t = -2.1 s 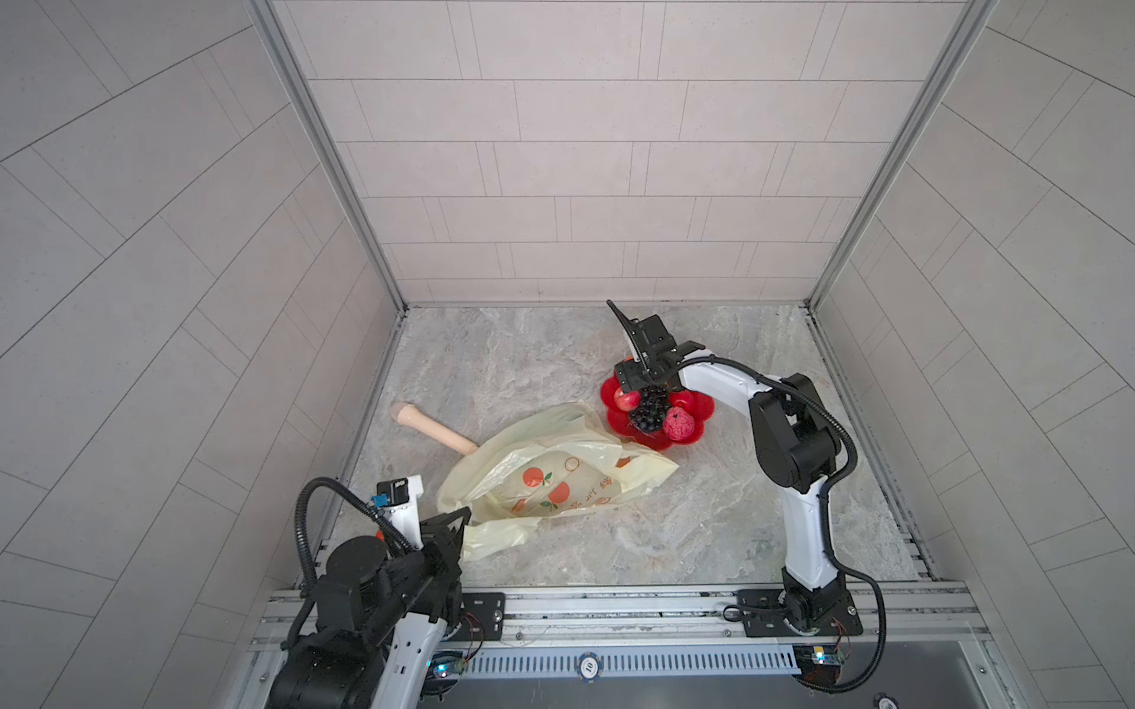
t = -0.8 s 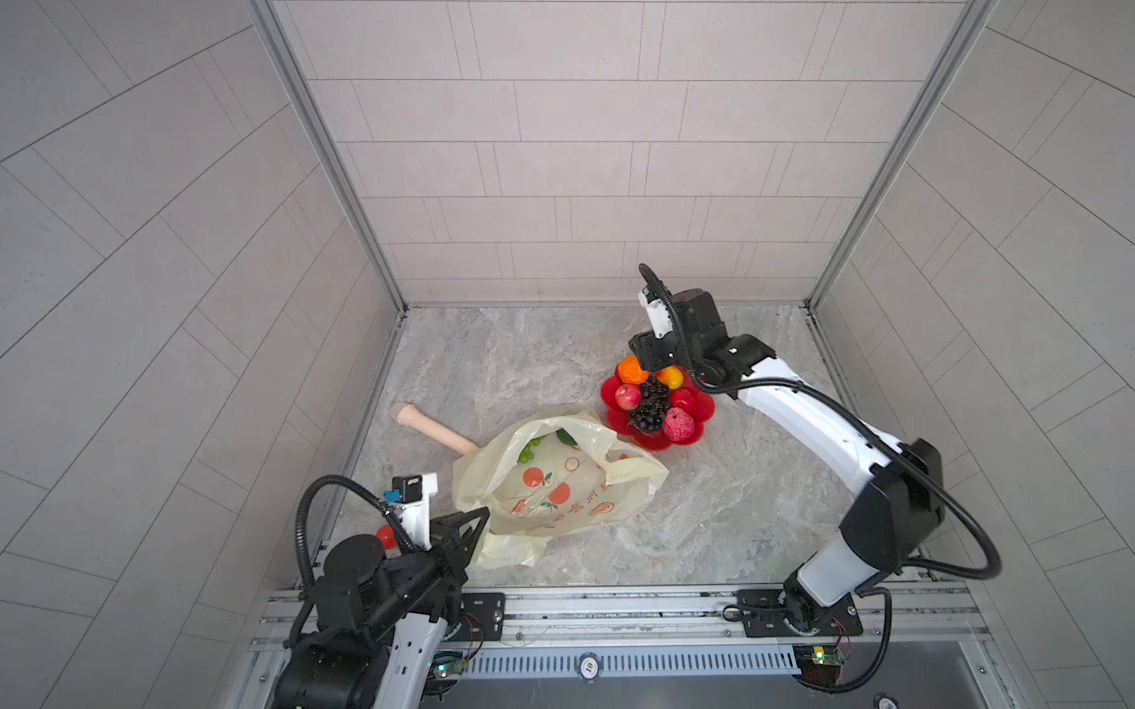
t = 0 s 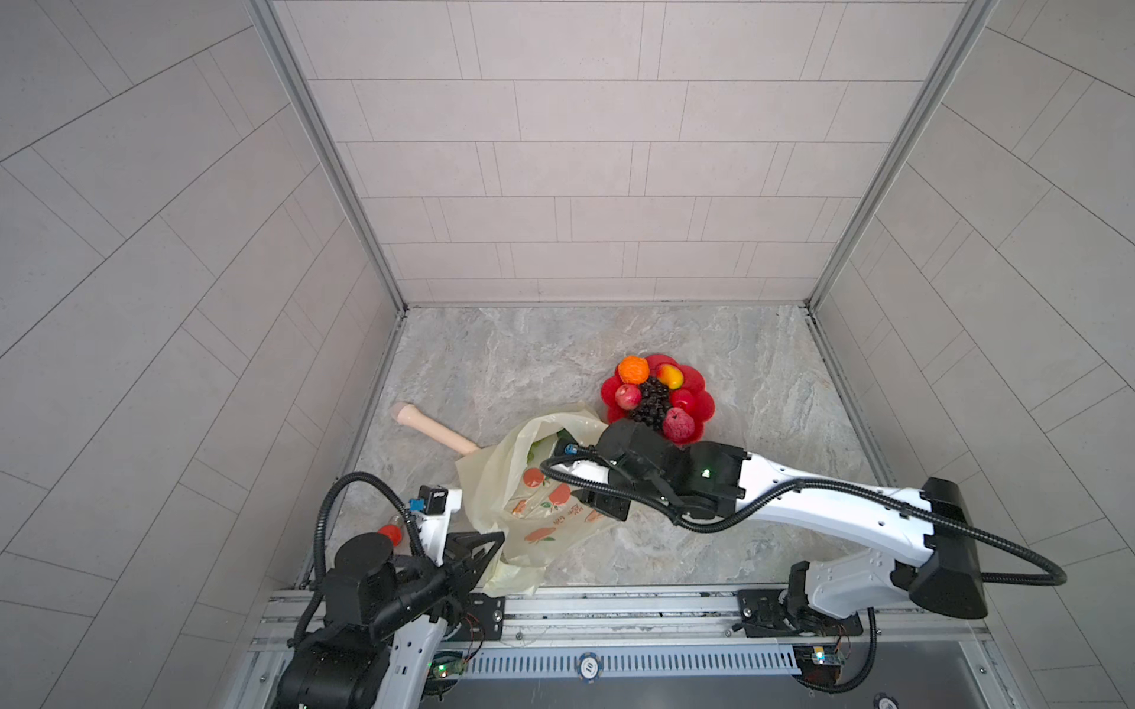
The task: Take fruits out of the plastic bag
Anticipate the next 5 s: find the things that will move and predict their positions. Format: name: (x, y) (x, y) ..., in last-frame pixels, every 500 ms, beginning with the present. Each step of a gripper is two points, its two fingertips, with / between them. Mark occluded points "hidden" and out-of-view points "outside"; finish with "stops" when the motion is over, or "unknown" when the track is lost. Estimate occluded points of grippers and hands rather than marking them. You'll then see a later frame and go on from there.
pale yellow plastic bag: (543, 489) (541, 486) (541, 484) (538, 477) (532, 466) (532, 466) (532, 466) (531, 469) (528, 473) (531, 467) (541, 461)
robot's left gripper: (504, 534)/(504, 534) (502, 532)/(502, 532) (496, 516)/(496, 516) (496, 512)/(496, 512) stops
robot's right gripper: (573, 494)/(581, 466) (561, 466)/(576, 439) (560, 442)/(578, 415) (542, 478)/(554, 453) (560, 436)/(582, 408) (567, 451)/(588, 419) (568, 454)/(583, 431) (562, 473)/(573, 449) (541, 469)/(551, 439) (549, 449)/(563, 414) (555, 438)/(571, 405)

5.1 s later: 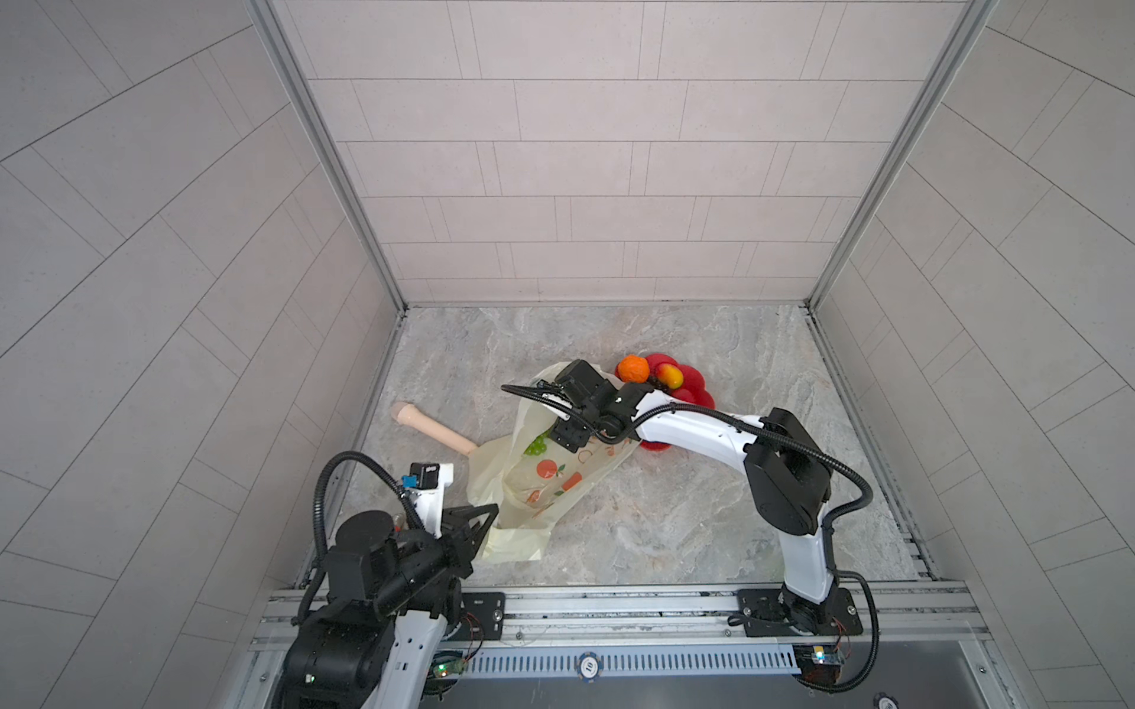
robot's right gripper: (552, 436)/(569, 403) (565, 432)/(583, 402) (567, 429)/(585, 400) (575, 431)/(596, 403) (565, 426)/(586, 404) (562, 426)/(575, 411) (545, 424)/(559, 406) (542, 411)/(562, 390) stops

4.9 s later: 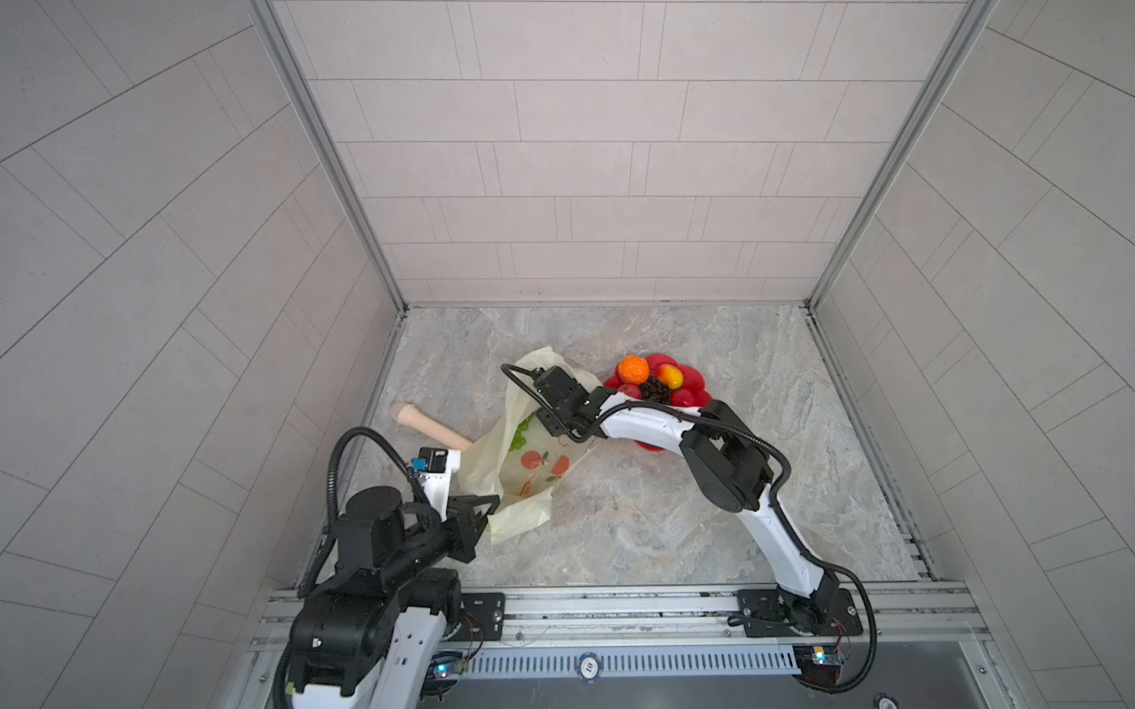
dark green avocado: hidden (539, 406) (541, 410) (546, 401) (616, 373) (680, 359) (663, 380) (661, 383) (663, 383) hidden (663, 385)
robot's right gripper: (545, 413)/(565, 397) (537, 419)/(556, 399) (535, 431)/(550, 409) (543, 420)/(558, 396) (619, 385)/(641, 363) (675, 375)/(700, 364) (653, 389)/(676, 380) (648, 389)/(678, 376) (650, 377)/(678, 365) (592, 386)/(608, 366) (537, 468)/(544, 447)

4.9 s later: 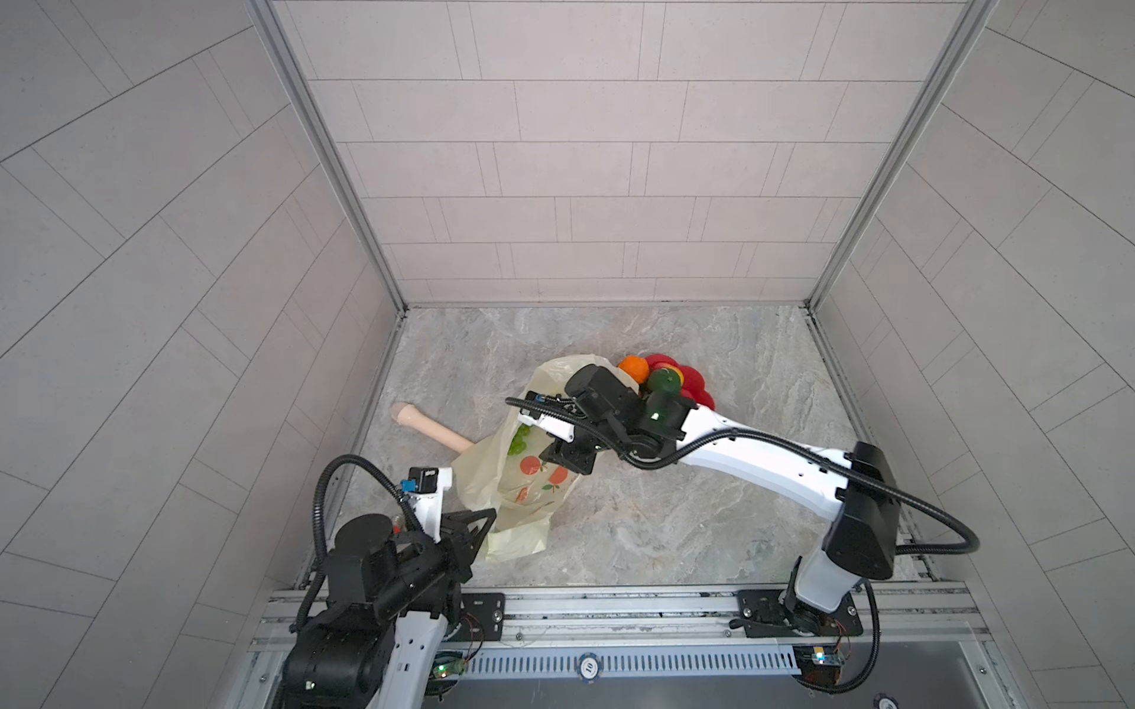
green grape bunch: (520, 438) (521, 440) (522, 443) (524, 445) (526, 446) (532, 448) (545, 451) (555, 458) (553, 459) (546, 465) (545, 467)
robot's right gripper: (540, 459)/(547, 437) (522, 472)/(527, 442) (515, 467)/(516, 432) (510, 451)/(513, 419) (523, 443)/(524, 433) (545, 436)/(547, 426) (564, 454)/(566, 444) (556, 432)/(559, 422) (552, 444)/(557, 423) (550, 475)/(551, 440) (548, 479)/(547, 453)

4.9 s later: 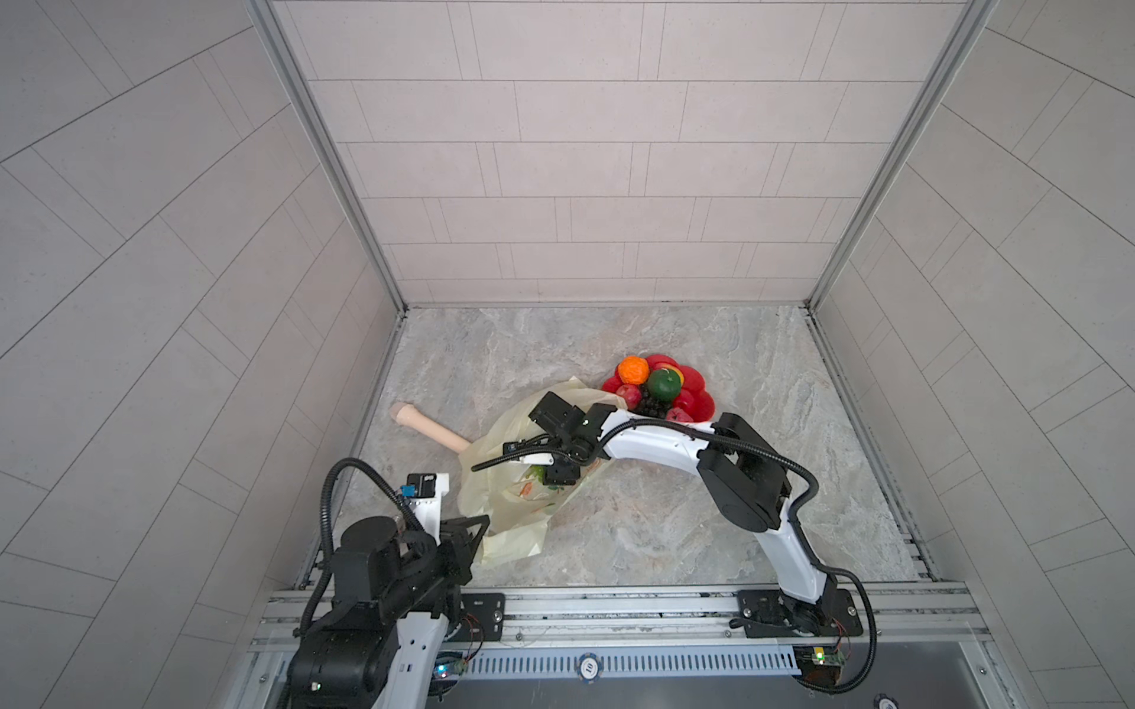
pale yellow plastic bag: (534, 466) (537, 465) (539, 464) (536, 464) (540, 464) (544, 456) (536, 454) (530, 456) (520, 456) (525, 433) (527, 411)
green grape bunch: (544, 470) (549, 458) (555, 447) (560, 438) (560, 426) (593, 388) (682, 347) (673, 376) (647, 405) (647, 412) (648, 414)
robot's left gripper: (488, 517)/(488, 517) (488, 516)/(488, 516) (487, 516)/(487, 516) (484, 514)/(484, 514) (478, 510)/(478, 510) (465, 499)/(465, 499) (432, 465)/(432, 465) (427, 442)/(427, 442) (429, 404)/(429, 404) (444, 367)/(445, 367) (447, 355)/(447, 354)
robot's right gripper: (547, 480)/(545, 449) (551, 471)/(551, 461) (552, 445)/(554, 437) (555, 440)/(556, 432) (550, 427)/(552, 418) (578, 394)/(582, 383) (674, 337)/(683, 330) (664, 369)/(674, 364) (627, 392)/(636, 387) (630, 403)/(639, 397) (634, 404)/(643, 397)

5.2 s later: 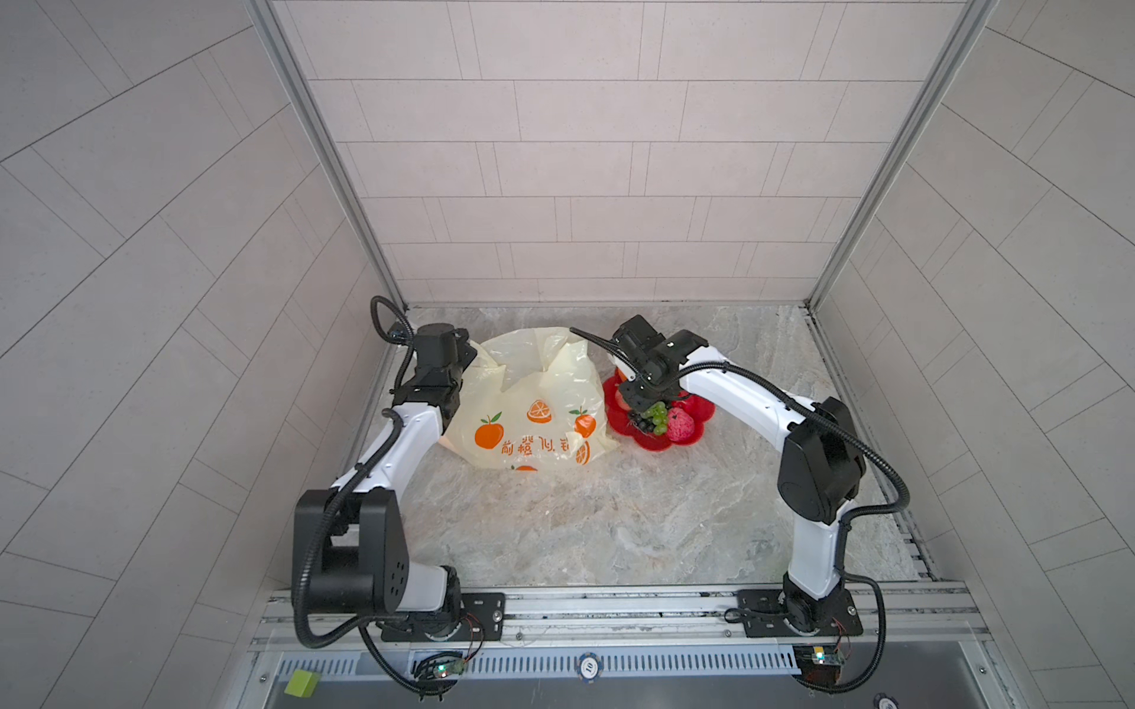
pale yellow plastic bag: (527, 402) (525, 402) (522, 398) (523, 408) (525, 437) (528, 449) (525, 453) (526, 456) stops
robot's left gripper: (448, 344)/(450, 341) (446, 350)/(461, 333) (431, 342)/(455, 320) (452, 367)/(478, 343) (462, 425)/(490, 397) (463, 494)/(498, 466) (443, 411)/(481, 394) (371, 361)/(418, 336) (372, 394)/(416, 373) (400, 406)/(443, 392) (426, 407)/(468, 400)
robot's right gripper: (633, 401)/(642, 394) (626, 409)/(642, 395) (618, 410)/(636, 395) (630, 390)/(651, 376) (648, 389)/(671, 376) (649, 392)/(671, 377) (676, 353)/(706, 339) (802, 373)/(841, 382) (771, 416)/(806, 424) (740, 406)/(775, 406) (740, 403)/(775, 404)

